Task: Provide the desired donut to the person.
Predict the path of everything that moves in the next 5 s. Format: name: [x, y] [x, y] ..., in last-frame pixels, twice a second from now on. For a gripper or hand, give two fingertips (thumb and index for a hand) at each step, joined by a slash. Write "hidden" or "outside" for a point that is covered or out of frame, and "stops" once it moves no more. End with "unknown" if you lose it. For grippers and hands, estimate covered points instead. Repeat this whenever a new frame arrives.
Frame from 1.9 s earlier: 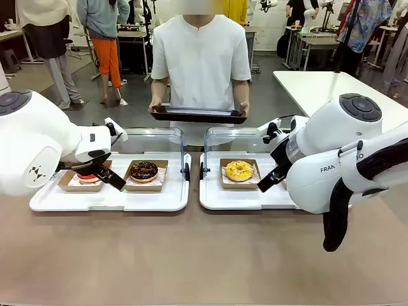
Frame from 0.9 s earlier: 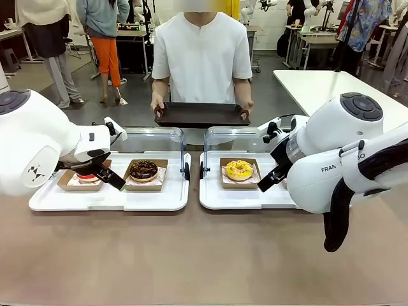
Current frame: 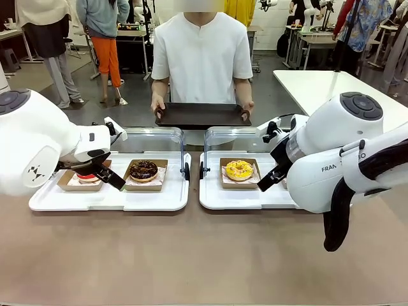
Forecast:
black serving tray: [203, 115] [203, 115] [203, 115] [202, 115] [202, 114] [201, 113] [200, 112] [198, 112] [197, 105] [193, 101] [193, 102]
hand on the left: [164, 108]/[159, 118] [164, 108]/[159, 118] [163, 108]/[159, 117] [163, 107]/[158, 117] [163, 106]/[158, 116] [160, 104]/[157, 115] [158, 102]/[156, 113] [155, 99]/[155, 111] [159, 96]/[154, 106] [156, 93]/[151, 105] [155, 94]/[150, 105]
hand on the right: [244, 108]/[245, 119] [245, 108]/[245, 119] [244, 108]/[245, 119] [244, 107]/[244, 118] [244, 107]/[244, 117] [243, 106]/[243, 117] [243, 106]/[243, 116] [243, 106]/[242, 116] [241, 98]/[240, 109] [244, 92]/[244, 106] [270, 61]/[277, 59]
robot's left gripper: [122, 189]/[102, 175] [104, 166]/[82, 150] [78, 134]/[52, 114] [72, 131]/[52, 116] [28, 105]/[44, 104] [14, 107]/[33, 105] [18, 105]/[36, 98] [10, 104]/[29, 94] [12, 95]/[30, 85] stops
robot's right gripper: [282, 174]/[260, 189] [312, 143]/[287, 161] [352, 123]/[324, 143] [349, 127]/[331, 138] [375, 108]/[402, 101] [389, 115]/outside [387, 96]/[402, 99] [385, 95]/[400, 98] outside outside outside

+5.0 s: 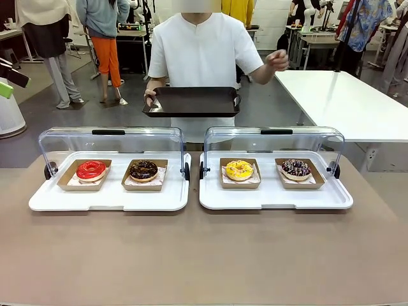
black serving tray: [193, 102] [193, 100] [192, 99] [191, 99] [191, 98] [190, 95] [188, 91] [187, 89] [187, 90] [187, 92] [191, 94]
hand on the left: [155, 94]/[150, 105] [155, 92]/[150, 103] [155, 91]/[149, 103] [154, 91]/[149, 103] [154, 90]/[148, 102] [150, 86]/[146, 98] [146, 82]/[142, 95] [144, 82]/[141, 94] [144, 84]/[141, 96] [145, 85]/[142, 97] [149, 85]/[145, 98]
hand on the right: [270, 61]/[277, 59] [298, 64]/[305, 75] [293, 88]/[300, 107] [293, 88]/[300, 108] [295, 90]/[304, 110] [293, 92]/[303, 111] [288, 93]/[300, 110] [286, 94]/[298, 110] [286, 94]/[298, 110] [291, 95]/[303, 112] [297, 97]/[308, 114]
robot's right gripper: outside outside outside outside outside outside outside outside [397, 107]/[405, 120] [352, 152]/[362, 172] [343, 165]/[354, 185]

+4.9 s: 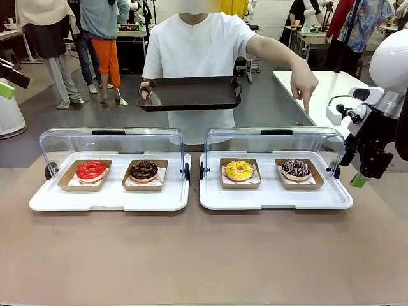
hand on the right: [296, 98]/[307, 115] [298, 94]/[309, 112] [298, 94]/[307, 112] [298, 93]/[305, 114] [296, 96]/[303, 116] [296, 98]/[303, 119] stops
robot's right gripper: [343, 167]/[355, 186] [343, 163]/[354, 183] [326, 166]/[336, 186] [315, 175]/[324, 195] [314, 175]/[324, 195] [312, 180]/[321, 199] [311, 178]/[319, 197] [311, 180]/[318, 199] [311, 190]/[313, 195] stops

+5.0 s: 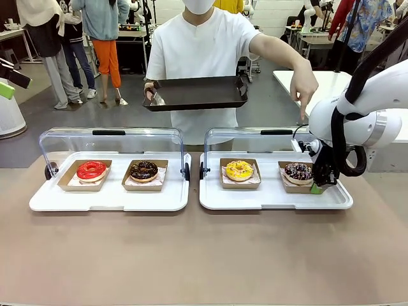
sprinkled chocolate donut in cardboard box: [303, 177] [301, 180] [305, 172] [308, 152] [303, 117] [299, 101] [298, 100] [292, 97] [285, 92] [277, 88] [241, 92]
black serving tray: [196, 94] [195, 93] [194, 93] [194, 93] [197, 93] [197, 99] [195, 109] [195, 112] stops
hand on the left: [153, 86]/[149, 98] [153, 85]/[149, 98] [152, 85]/[148, 97] [152, 85]/[148, 97] [154, 84]/[150, 97] [151, 89]/[146, 102] [141, 97]/[135, 111] [139, 99]/[134, 114] stops
hand on the right: [295, 99]/[303, 122] [294, 99]/[302, 121] [292, 87]/[298, 96] [264, 87]/[267, 98] [246, 85]/[249, 98] [248, 87]/[252, 100] [250, 97]/[256, 111] [251, 100]/[257, 114] stops
robot's right gripper: [313, 193]/[313, 193] [312, 193]/[312, 193] [320, 182]/[321, 182] [328, 164]/[328, 164] [320, 119]/[321, 120] [311, 108]/[311, 109] [313, 105]/[313, 105] [313, 105]/[313, 105] [313, 105]/[313, 105] [298, 96]/[299, 96] [250, 95]/[250, 95]

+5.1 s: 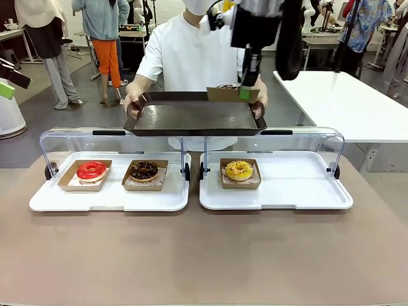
sprinkled chocolate donut in cardboard box: [233, 94] [214, 105] stops
robot's right gripper: [241, 99]/[241, 99] [223, 109]/[223, 109] [223, 109]/[223, 109] [223, 108]/[223, 109] [223, 108]/[223, 109] [225, 116]/[224, 116] [227, 110]/[227, 119] [227, 108]/[226, 119] [228, 105]/[226, 118] [238, 90]/[239, 104] [257, 103]/[262, 120]

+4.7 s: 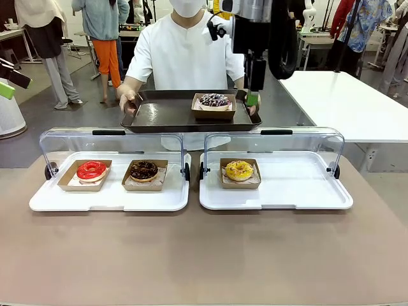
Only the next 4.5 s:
sprinkled chocolate donut in cardboard box: [214, 106] [216, 101] [218, 96] [220, 91] [219, 94] [218, 96] stops
black serving tray: [192, 112] [194, 106] [197, 101] [199, 96] [200, 97] [200, 99] [202, 99] [203, 99] stops
hand on the left: [134, 98]/[129, 113] [139, 94]/[135, 108] [144, 89]/[140, 102] [149, 85]/[145, 97] [152, 86]/[149, 98] [156, 88]/[153, 100] [152, 84]/[149, 93] [144, 75]/[141, 82] [135, 66]/[133, 71] [139, 69]/[143, 78]
hand on the right: [247, 99]/[252, 113] [247, 94]/[252, 108] [248, 89]/[252, 102] [249, 85]/[252, 97] [246, 87]/[250, 99] stops
robot's right gripper: [248, 90]/[251, 105] [262, 108]/[267, 125] [258, 106]/[263, 122] [258, 106]/[263, 123] [258, 105]/[263, 122] [281, 52]/[297, 70] [343, 72]/[360, 88] [371, 81]/[385, 99] [385, 88]/[399, 103] [387, 91]/[403, 104]

